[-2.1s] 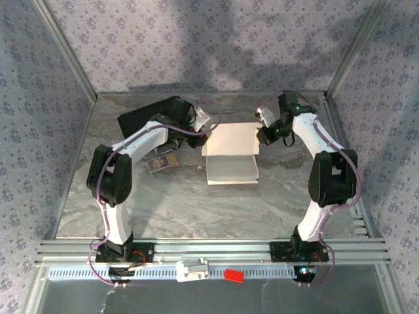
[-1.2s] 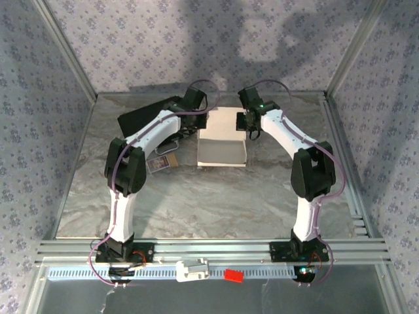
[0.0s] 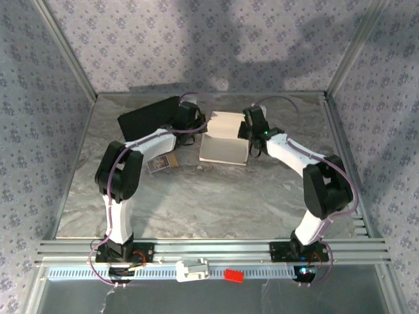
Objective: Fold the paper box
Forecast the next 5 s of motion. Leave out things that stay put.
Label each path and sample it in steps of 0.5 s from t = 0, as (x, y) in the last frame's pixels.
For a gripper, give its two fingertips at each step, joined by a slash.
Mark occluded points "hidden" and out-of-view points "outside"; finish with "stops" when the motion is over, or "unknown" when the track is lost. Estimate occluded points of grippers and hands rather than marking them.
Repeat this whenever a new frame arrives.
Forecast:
cardboard box: (225, 139) (226, 141) (227, 143) (229, 140) (229, 128) (229, 135) (230, 137) (231, 139) (239, 135) (239, 123) (234, 133)
robot's left gripper: (203, 122)/(204, 122) (206, 125)/(206, 125) (206, 126)/(207, 126) (208, 126)/(208, 125) (208, 115)/(208, 115) (209, 120)/(209, 120) (210, 123)/(210, 123) (211, 125)/(212, 125) (215, 127)/(216, 127) (216, 134)/(217, 134) (211, 137)/(212, 137)
robot's right gripper: (248, 128)/(248, 128) (249, 133)/(249, 133) (250, 132)/(250, 133) (251, 132)/(251, 132) (250, 119)/(250, 119) (248, 133)/(248, 133) (248, 137)/(248, 137) (244, 140)/(250, 141) (239, 144)/(251, 149) (242, 136)/(253, 143) (275, 104)/(286, 112)

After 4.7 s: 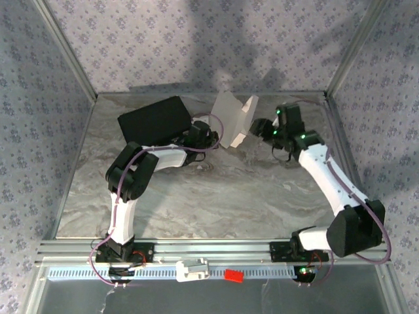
cardboard box: (234, 120) (233, 142) (223, 149) (223, 148) (227, 141) (223, 140) (218, 139) (216, 139) (216, 138) (220, 133) (222, 136)
robot's left gripper: (216, 137)/(216, 137) (204, 140)/(205, 141) (194, 137)/(196, 140) (192, 144)/(197, 149) (193, 147)/(196, 149) (190, 147)/(190, 147) (188, 141)/(189, 142) (186, 141)/(187, 142) (185, 140)/(185, 140) (190, 137)/(190, 137) (197, 132)/(198, 132)
robot's right gripper: (254, 128)/(265, 135) (269, 105)/(279, 110) (251, 137)/(260, 136) (245, 135)/(253, 133) (242, 131)/(250, 129) (245, 129)/(253, 127) (240, 127)/(247, 125) (234, 125)/(240, 124) (235, 129)/(237, 128) (238, 131)/(239, 131) (244, 134)/(244, 133)

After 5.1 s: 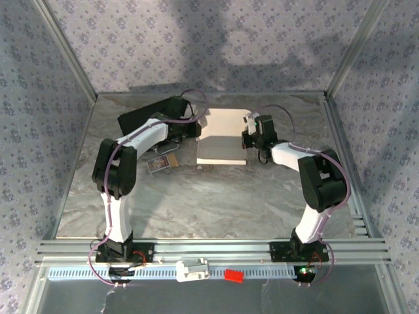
cardboard box: (223, 137) (221, 135) (220, 132) (219, 128) (219, 125) (221, 127) (224, 129) (227, 130) (227, 136) (227, 142) (228, 145)
robot's left gripper: (196, 132)/(199, 132) (178, 131)/(185, 132) (189, 122)/(195, 123) (188, 122)/(195, 124) (192, 123)/(196, 124) (196, 124)/(196, 124) (205, 123)/(205, 123) (207, 122)/(207, 122) (207, 124)/(207, 124) (206, 134)/(207, 134) (206, 136)/(206, 136)
robot's right gripper: (245, 133)/(245, 133) (246, 132)/(246, 132) (243, 128)/(243, 128) (241, 126)/(241, 126) (240, 125)/(241, 125) (242, 125)/(242, 125) (249, 126)/(249, 126) (251, 124)/(251, 124) (250, 129)/(250, 129) (250, 137)/(251, 137) (250, 139)/(250, 139)

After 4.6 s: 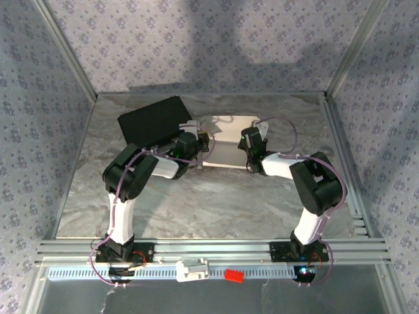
cardboard box: (227, 143) (228, 146) (228, 149) (230, 151) (233, 152) (240, 147) (243, 148) (246, 147) (241, 153) (234, 157) (229, 156)
robot's left gripper: (206, 135)/(206, 135) (206, 138)/(206, 138) (206, 143)/(207, 143) (210, 145)/(211, 145) (213, 147)/(214, 147) (215, 147)/(215, 147) (216, 148)/(217, 148) (217, 148)/(217, 148) (216, 150)/(216, 150) (203, 147)/(203, 147) (204, 148)/(204, 148)
robot's right gripper: (250, 136)/(250, 136) (250, 141)/(250, 141) (250, 147)/(251, 147) (247, 148)/(257, 151) (247, 149)/(261, 159) (257, 139)/(271, 150) (276, 113)/(286, 126) (276, 123)/(284, 133) (274, 135)/(284, 139) (264, 129)/(273, 130) (252, 140)/(259, 138)

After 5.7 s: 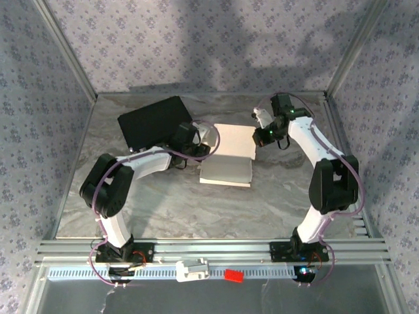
cardboard box: (228, 156) (227, 151) (227, 150) (229, 146) (229, 140) (228, 133) (229, 134) (230, 136) (229, 135) (231, 136) (233, 138)
robot's left gripper: (200, 146)/(207, 149) (191, 133)/(198, 137) (202, 128)/(205, 130) (207, 130)/(207, 130) (206, 119)/(207, 119) (206, 115)/(207, 115) (207, 118)/(207, 118) (208, 118)/(208, 118) (208, 119)/(208, 119) (207, 125)/(208, 125) (209, 128)/(210, 128)
robot's right gripper: (255, 141)/(256, 141) (257, 138)/(257, 138) (256, 138)/(257, 138) (257, 136)/(258, 136) (255, 125)/(255, 125) (252, 123)/(252, 123) (251, 126)/(252, 126) (252, 124)/(253, 124) (251, 126)/(252, 126) (251, 129)/(252, 130) (251, 138)/(256, 141)

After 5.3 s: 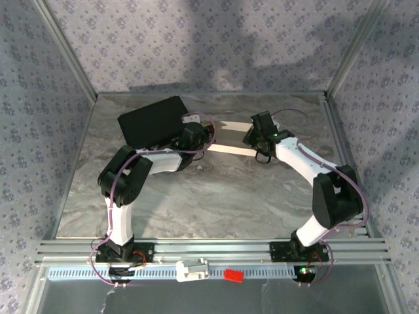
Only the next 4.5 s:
cardboard box: (234, 139) (235, 137) (236, 133) (241, 131) (248, 131) (256, 135) (264, 147) (272, 153) (277, 155) (279, 156)
robot's left gripper: (212, 130)/(212, 129) (213, 131)/(214, 131) (213, 134)/(213, 134) (216, 138)/(216, 138) (221, 139)/(221, 139) (229, 141)/(230, 141) (240, 147)/(240, 147) (246, 151)/(247, 151) stops
robot's right gripper: (249, 139)/(261, 146) (250, 137)/(263, 147) (250, 125)/(263, 138) (258, 128)/(271, 142) (253, 128)/(266, 140) (262, 136)/(272, 148) (269, 136)/(276, 149) (281, 136)/(286, 152) (281, 136)/(283, 147) (278, 137)/(279, 142)

